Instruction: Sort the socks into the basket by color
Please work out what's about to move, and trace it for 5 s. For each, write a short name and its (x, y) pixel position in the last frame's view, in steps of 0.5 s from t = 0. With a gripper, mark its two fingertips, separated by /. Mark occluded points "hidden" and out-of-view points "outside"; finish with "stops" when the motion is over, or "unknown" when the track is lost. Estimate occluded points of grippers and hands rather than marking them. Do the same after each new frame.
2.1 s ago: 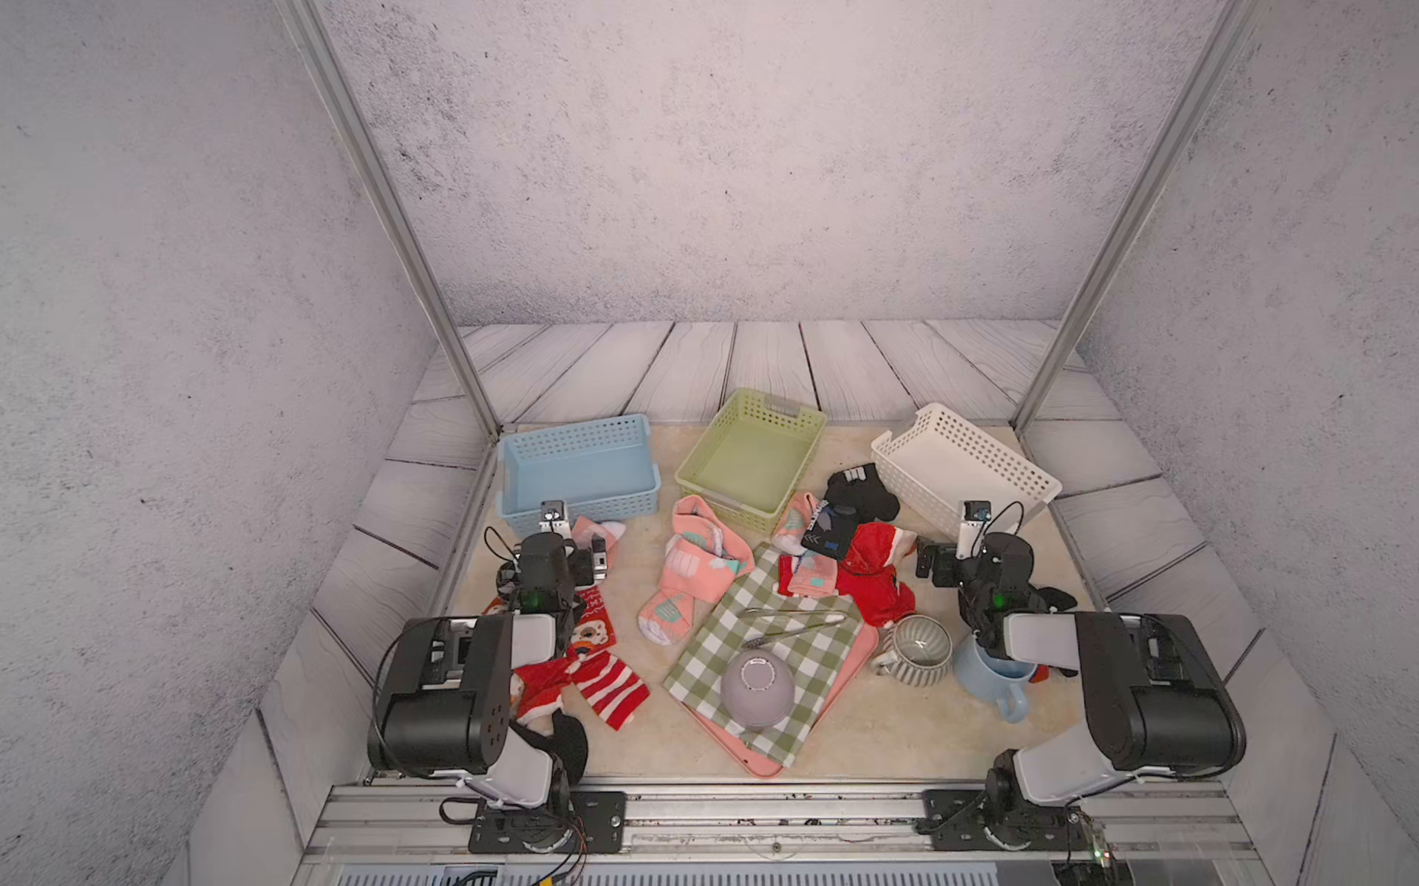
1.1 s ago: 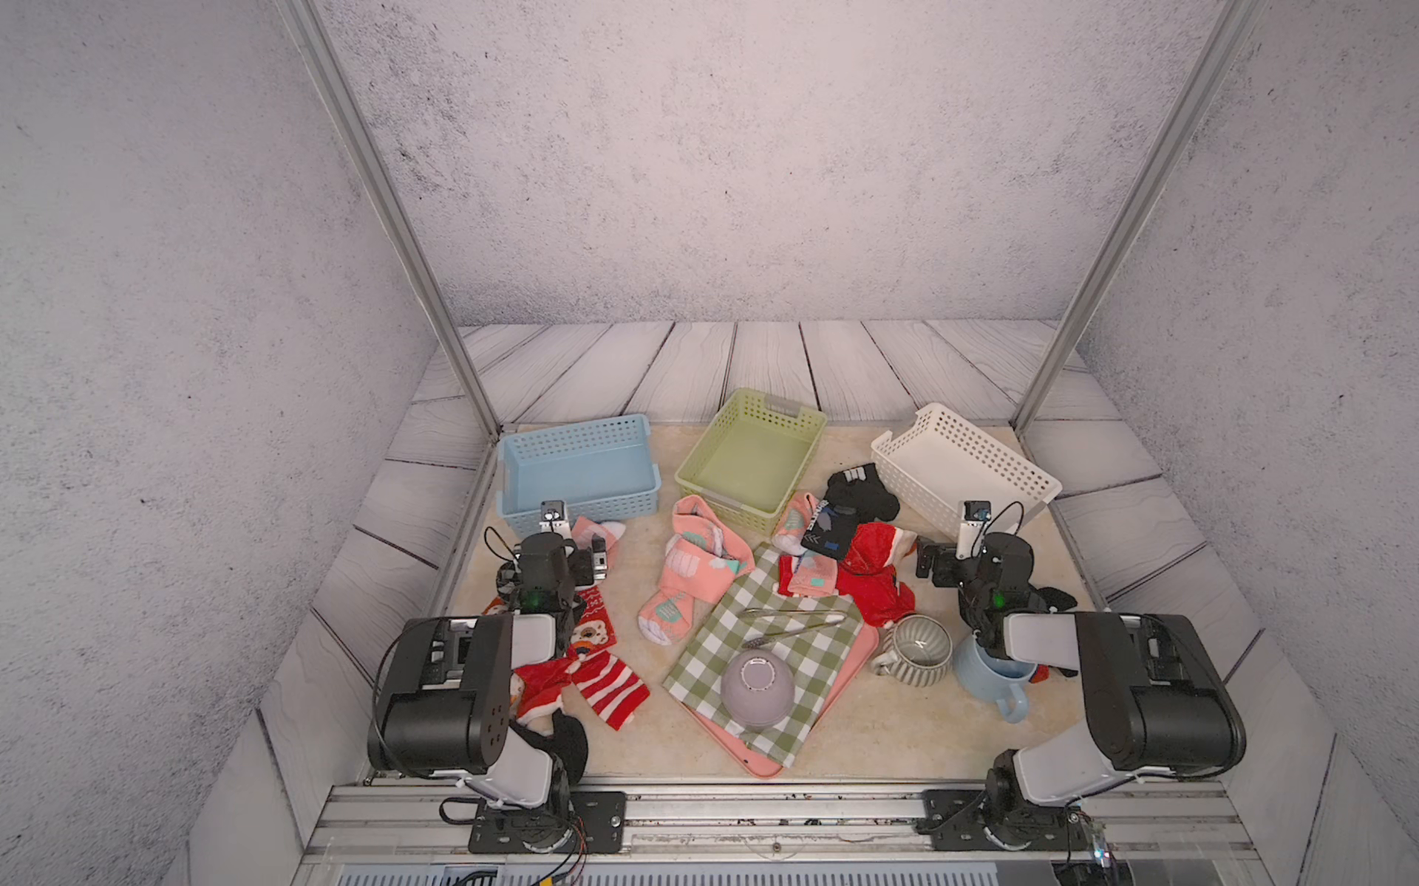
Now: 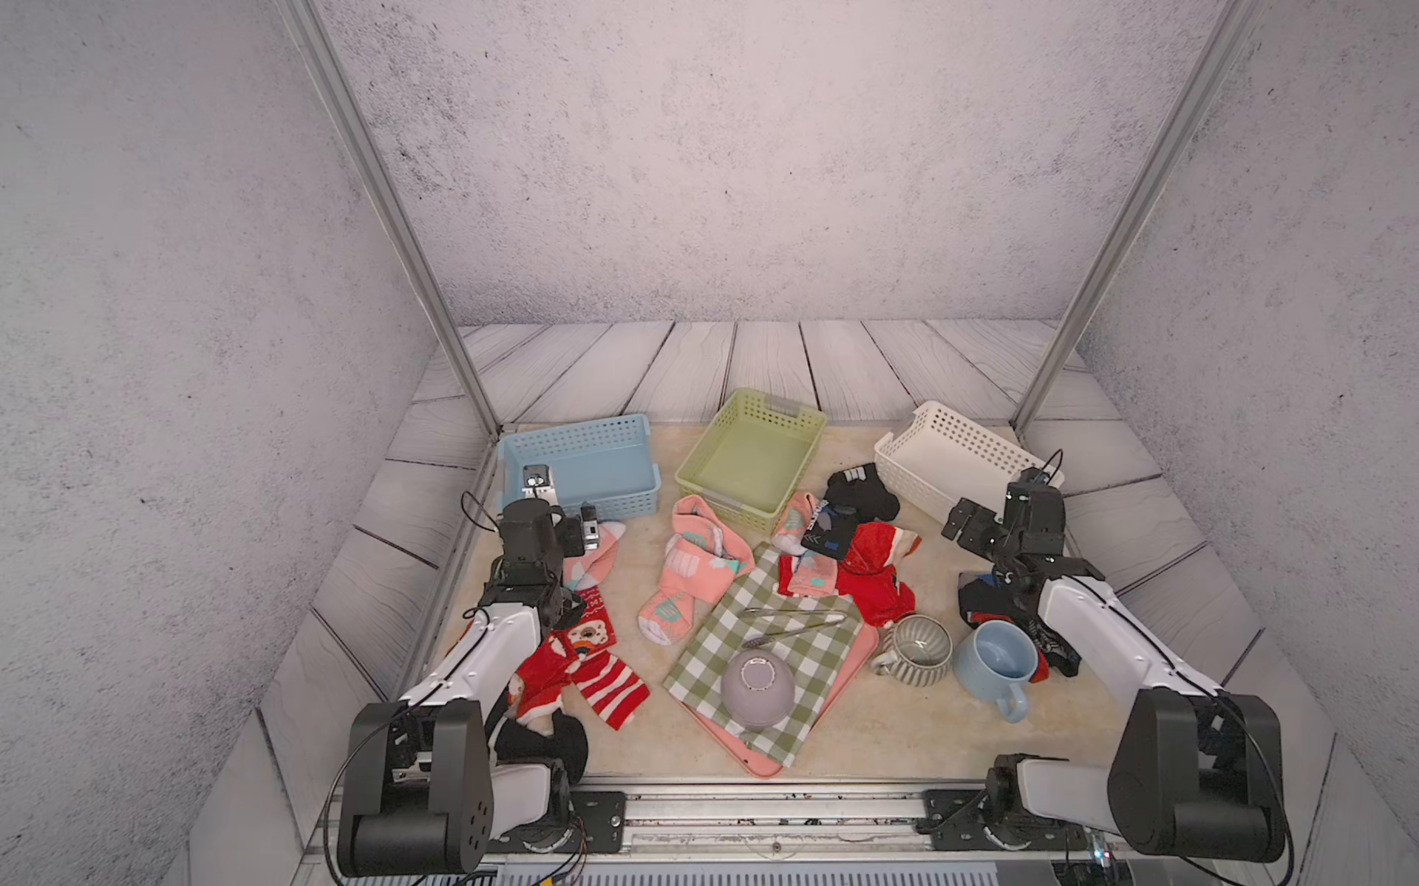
black sock with blue patches: (840, 509) (840, 509) (840, 509) (840, 509) (840, 509) (840, 507) (845, 496) (869, 450) (945, 408) (964, 416) (953, 449)
robot's left gripper: (526, 512)/(585, 506) (554, 481)/(616, 480) (594, 504)/(650, 507) (607, 527)/(663, 531) (608, 540)/(664, 542) (611, 545)/(666, 546) (613, 545)/(667, 546) stops
robot's right gripper: (954, 513)/(1006, 539) (935, 520)/(985, 547) (891, 539)/(932, 550) (821, 546)/(865, 542) (807, 554)/(851, 533) (834, 531)/(837, 530) (853, 496)/(855, 496) (909, 424)/(911, 423) (995, 343)/(998, 343) (1006, 341)/(1009, 342) (977, 426)/(979, 427)

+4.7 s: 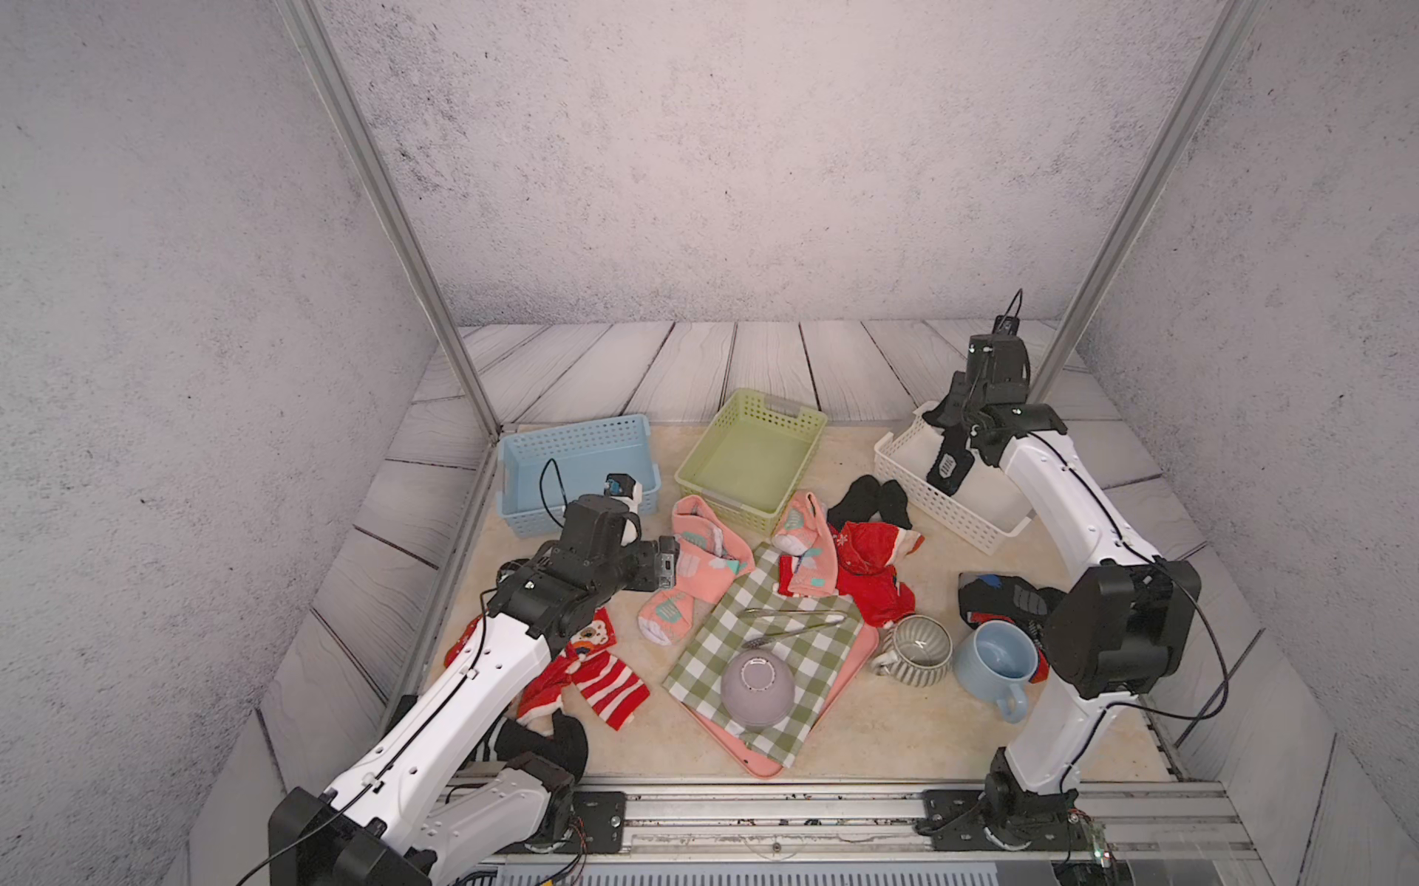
black sock with blue patches: (951, 439) (955, 456) (958, 470) hidden hidden hidden hidden hidden hidden hidden hidden
red and white striped sock: (607, 684) (607, 684) (607, 684) (607, 684) (607, 684) (612, 689) (616, 691) (632, 653) hidden (596, 445) (602, 447)
robot's left gripper: (624, 545)/(678, 548) (622, 552)/(676, 555) (627, 565)/(683, 570) (618, 588)/(677, 592) (600, 680)/(647, 670) (606, 698)/(649, 685) (629, 687)/(630, 687) (650, 640)/(653, 639) (648, 544)/(650, 543) (597, 438)/(600, 438) (595, 432)/(596, 432)
robot's right gripper: (986, 384)/(988, 385) (978, 453)/(980, 453) (949, 459)/(993, 476) (938, 435)/(993, 457) (878, 480)/(934, 492) (874, 482)/(930, 493) (874, 480)/(930, 492) (870, 482)/(925, 493) (869, 491)/(925, 502) (871, 512)/(926, 522) (874, 516)/(930, 525)

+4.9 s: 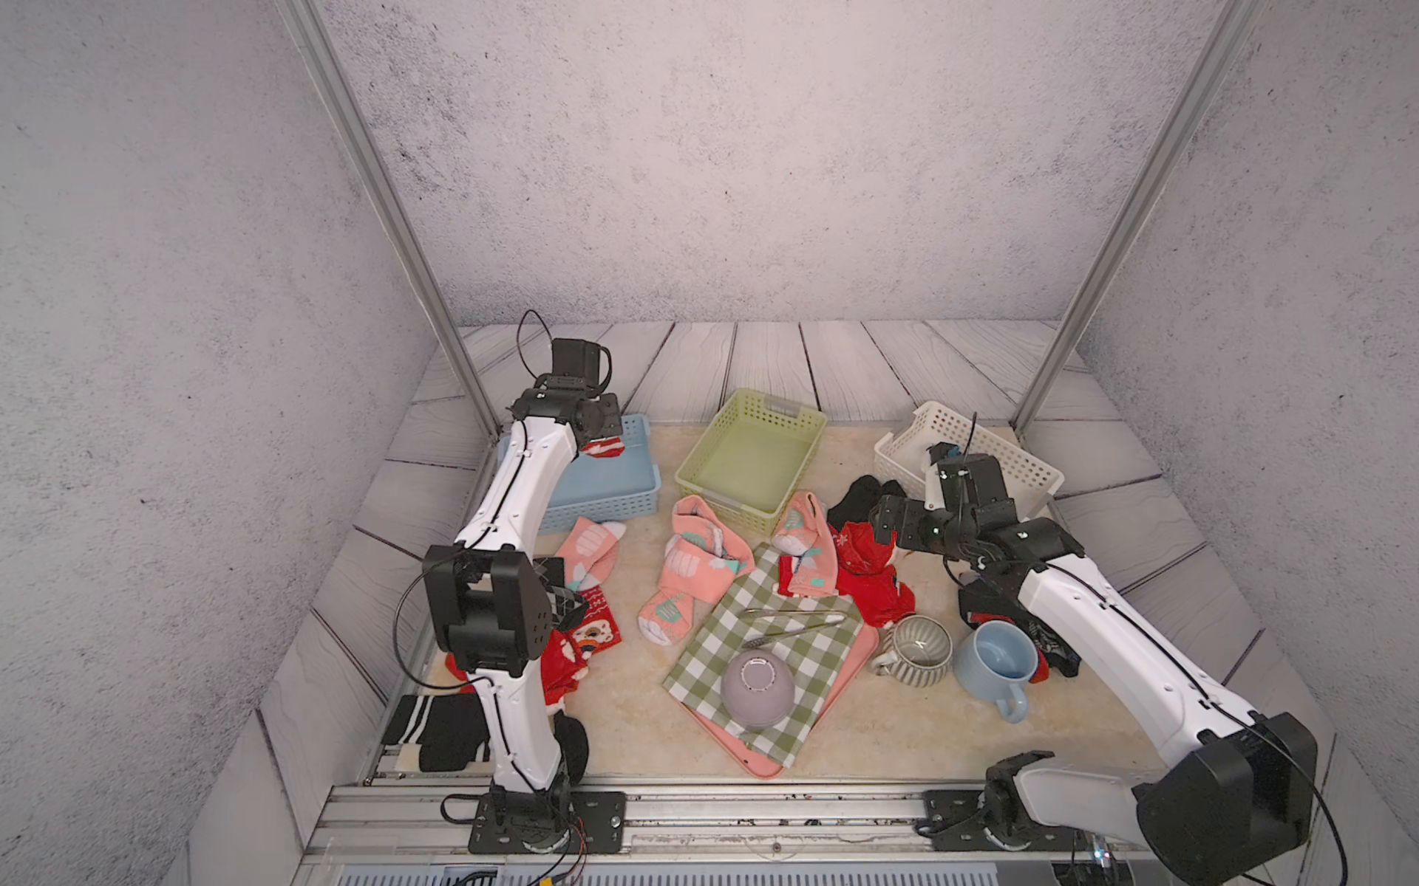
red and white striped sock: (603, 443) (600, 458) (596, 474) (594, 481) hidden hidden (594, 481) stops
black sock with blue and grey marks: (1015, 605) (1015, 605) (1015, 605) (1015, 605) (1015, 605) (1015, 605) (1015, 605) (1007, 601) (977, 579) (946, 578) (932, 580)
red Christmas sock: (1022, 649) (1022, 649) (1022, 649) (1022, 649) (1022, 649) (1022, 649) (1021, 648) (1011, 638) (980, 606) (951, 611) (937, 616)
black and grey striped sock: (1049, 636) (1049, 636) (1049, 636) (1049, 636) (1049, 636) (1049, 636) (1048, 635) (1047, 633) hidden (973, 596) (972, 596)
robot's left gripper: (594, 421)/(596, 421) (596, 461)/(597, 461) (587, 487)/(613, 481) (568, 442)/(607, 432) (617, 463)/(658, 459) (653, 518)/(694, 517) (655, 526)/(695, 524) stops
robot's right gripper: (872, 515)/(928, 525) (875, 519)/(932, 528) (876, 520)/(933, 528) (878, 522)/(937, 529) (931, 550)/(984, 566) (949, 577)/(1002, 594) (958, 594)/(992, 605) (982, 588)/(985, 589) (999, 559)/(1002, 561) (932, 577)/(946, 583) (921, 574)/(967, 589)

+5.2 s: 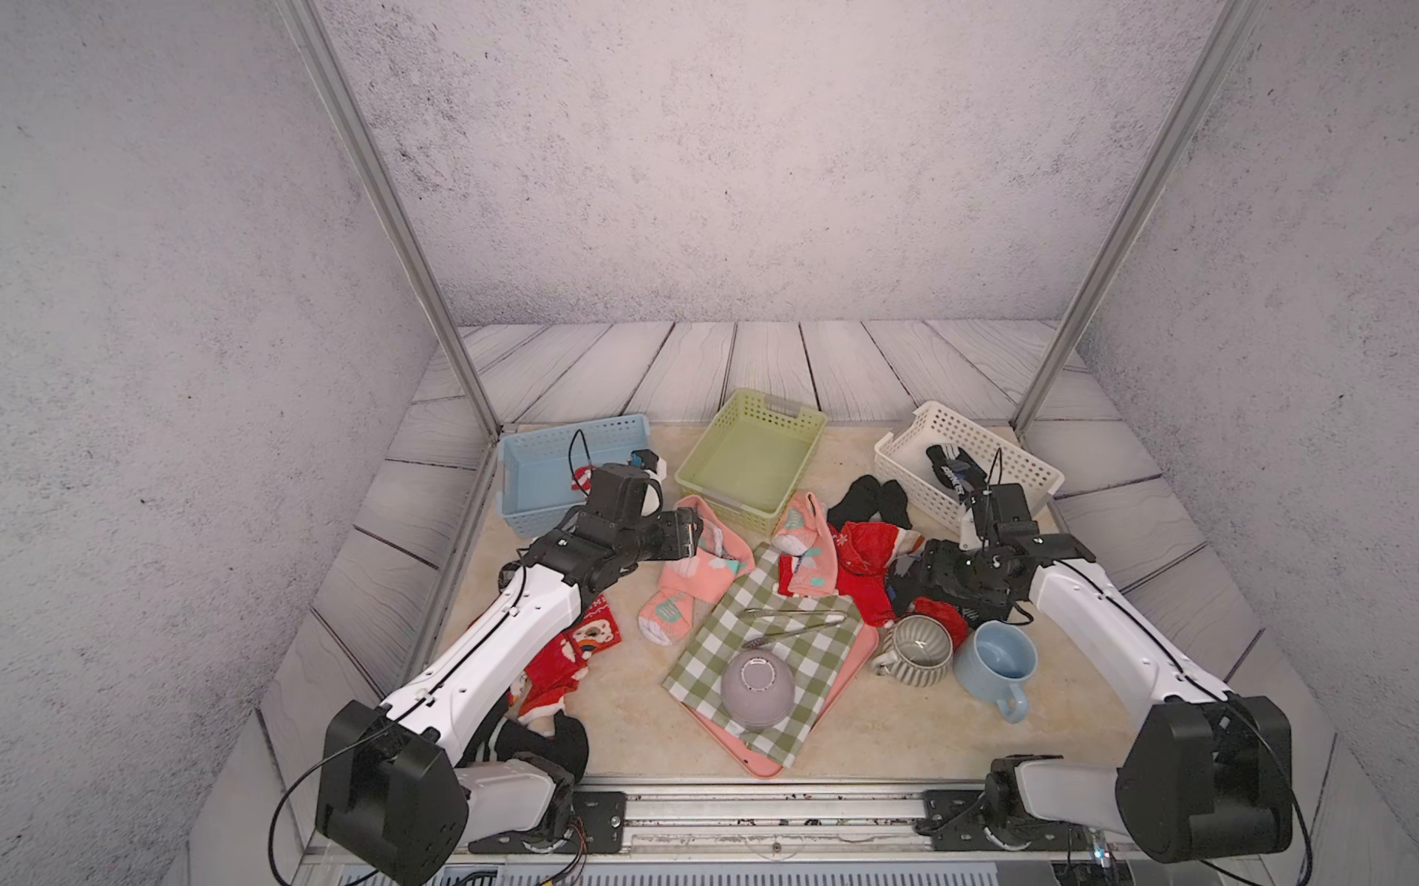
black sock with blue and grey marks: (931, 580) (931, 582) (931, 583) (932, 582) (939, 553) (954, 482) (967, 430) (974, 437) (980, 478) stops
black and grey striped sock: (971, 596) (971, 596) (971, 596) (970, 594) (956, 582) stops
robot's left gripper: (664, 526)/(702, 525) (666, 527)/(704, 526) (667, 529)/(705, 528) (669, 531)/(707, 529) (670, 531)/(708, 530) (660, 530)/(700, 530) (652, 537)/(693, 537) (652, 542)/(694, 542) (648, 542)/(690, 542) (636, 556)/(680, 554) (613, 576)/(659, 571)
robot's right gripper: (917, 570)/(962, 583) (908, 581)/(942, 585) (902, 588)/(936, 591) (921, 586)/(925, 586) (942, 552)/(946, 553) (961, 455)/(965, 455) (984, 336)/(988, 337) (953, 424)/(957, 424) (965, 477)/(968, 478) (951, 478)/(970, 487) (943, 424)/(991, 448)

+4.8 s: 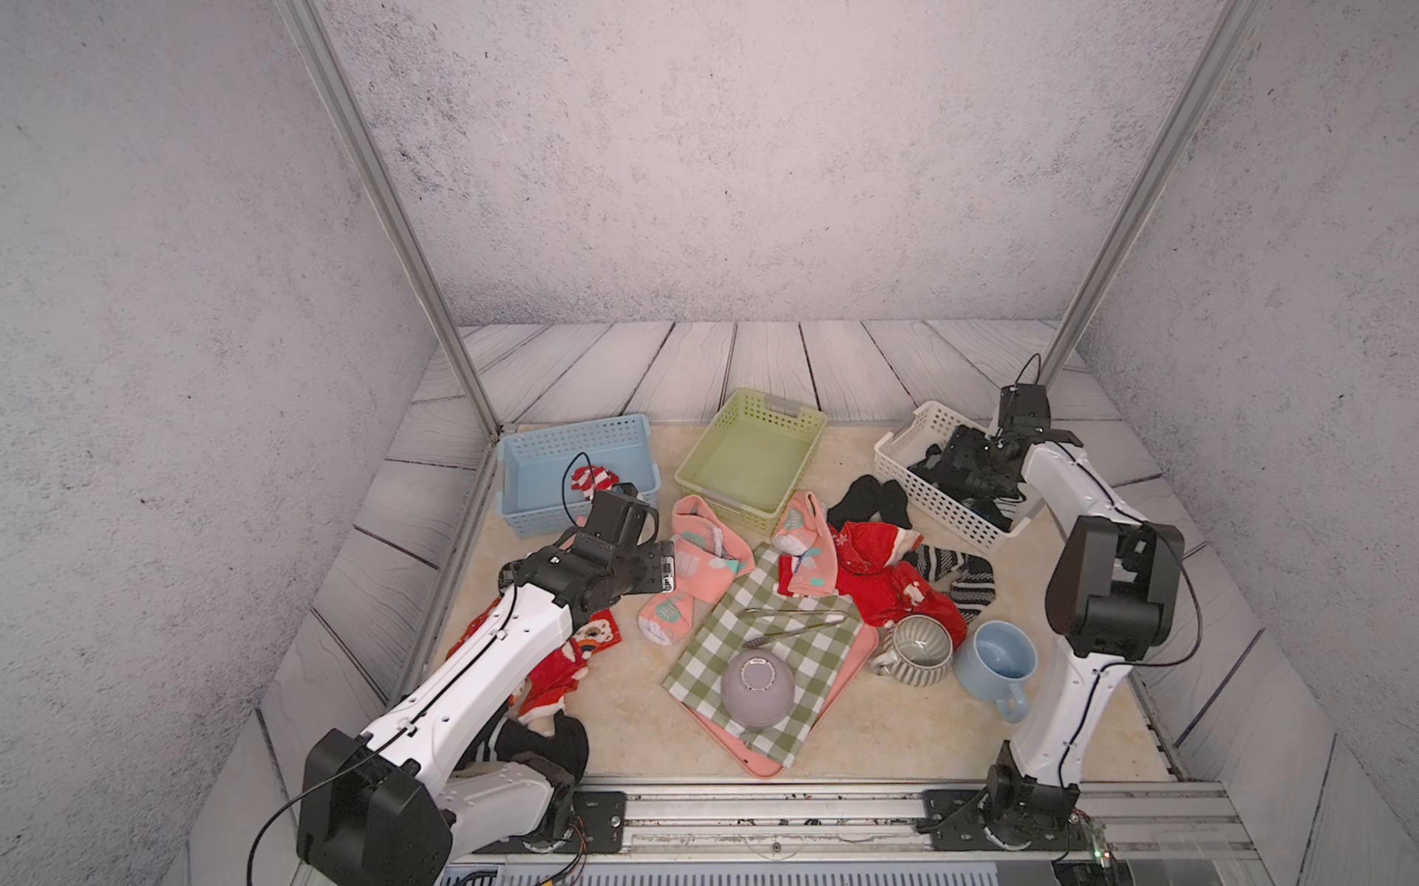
red sock with bear pattern: (590, 622) (590, 622) (590, 622) (594, 622) (615, 594) (640, 511) (620, 462) (588, 450) (588, 465) (588, 473) hidden
robot's left gripper: (625, 565)/(672, 563) (604, 602)/(642, 593) (597, 639)/(634, 627) (611, 631)/(611, 631) (628, 593)/(630, 592) (632, 505)/(634, 505) (591, 405)/(592, 404) (568, 432)/(569, 431) (570, 479)/(581, 476) (564, 476)/(591, 468) (603, 458)/(634, 453)
robot's right gripper: (945, 451)/(985, 472) (868, 448)/(918, 463) (845, 487)/(898, 495) (845, 492)/(898, 500) (849, 491)/(903, 499) (851, 502)/(904, 511) (851, 510)/(905, 518) (851, 521)/(905, 527) (849, 527)/(902, 533) (849, 528)/(902, 534) (850, 544)/(887, 546)

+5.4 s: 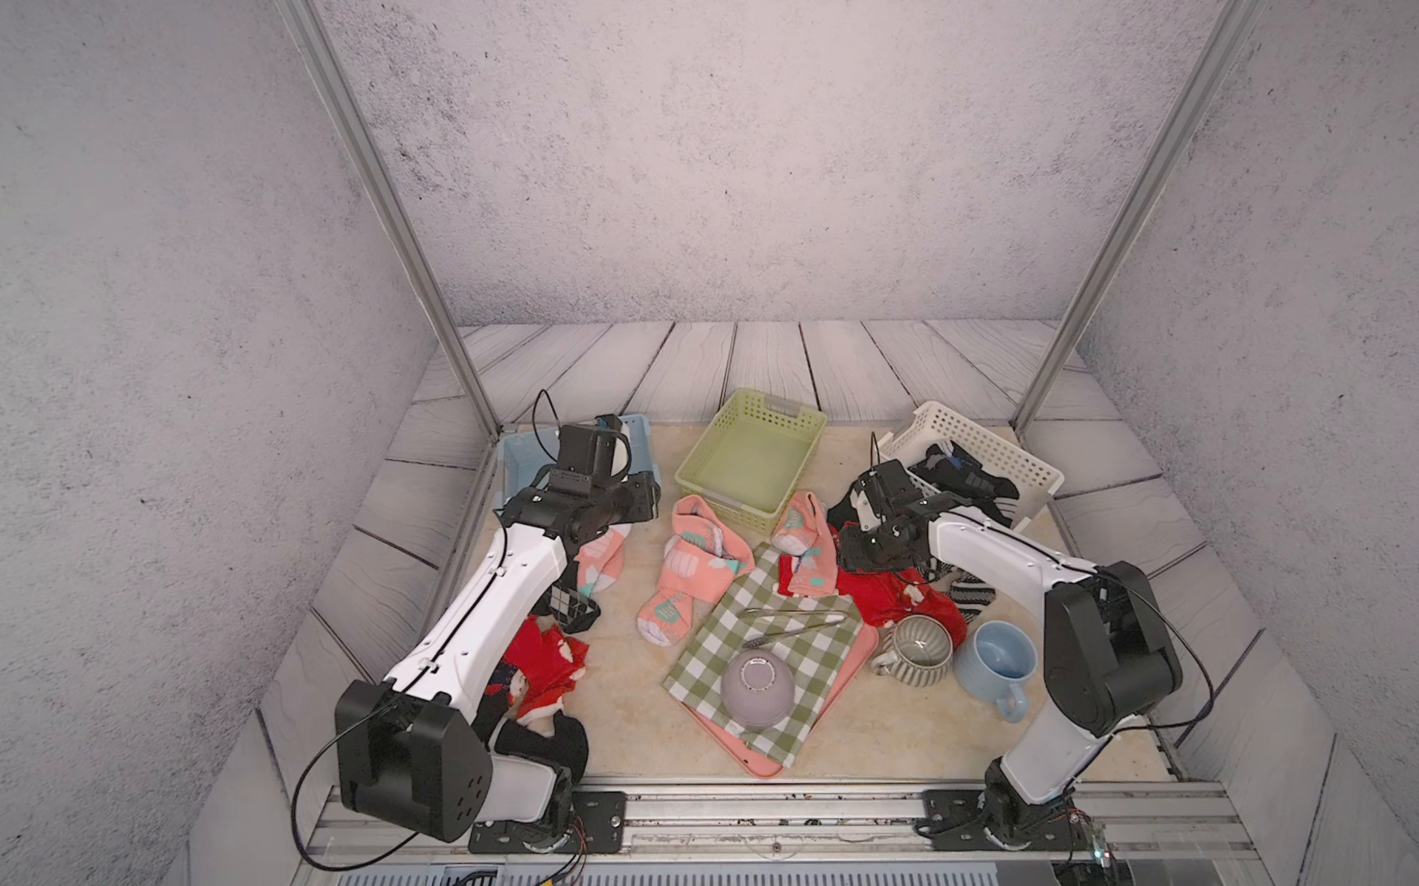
red Santa sock: (876, 549) (857, 543) (839, 538) (820, 532) (812, 537) (804, 543) (777, 525) (737, 492) (697, 459) (614, 447) (585, 476)
robot's left gripper: (628, 495)/(659, 491) (635, 503)/(666, 499) (678, 507)/(708, 509) (745, 539)/(771, 559) (782, 520)/(803, 548) (771, 514)/(796, 545) (753, 517)/(780, 552) (785, 531)/(800, 559) (734, 488)/(735, 489) (607, 425)/(608, 425) (564, 459)/(566, 459)
robot's right gripper: (839, 560)/(869, 560) (852, 559)/(854, 559) (855, 518)/(856, 518) (827, 513)/(828, 513) (813, 519)/(814, 519) (808, 521)/(809, 521) (806, 533)/(807, 533) (798, 538)/(799, 538) (799, 527)/(834, 515) (819, 508)/(866, 503) (824, 509)/(872, 509)

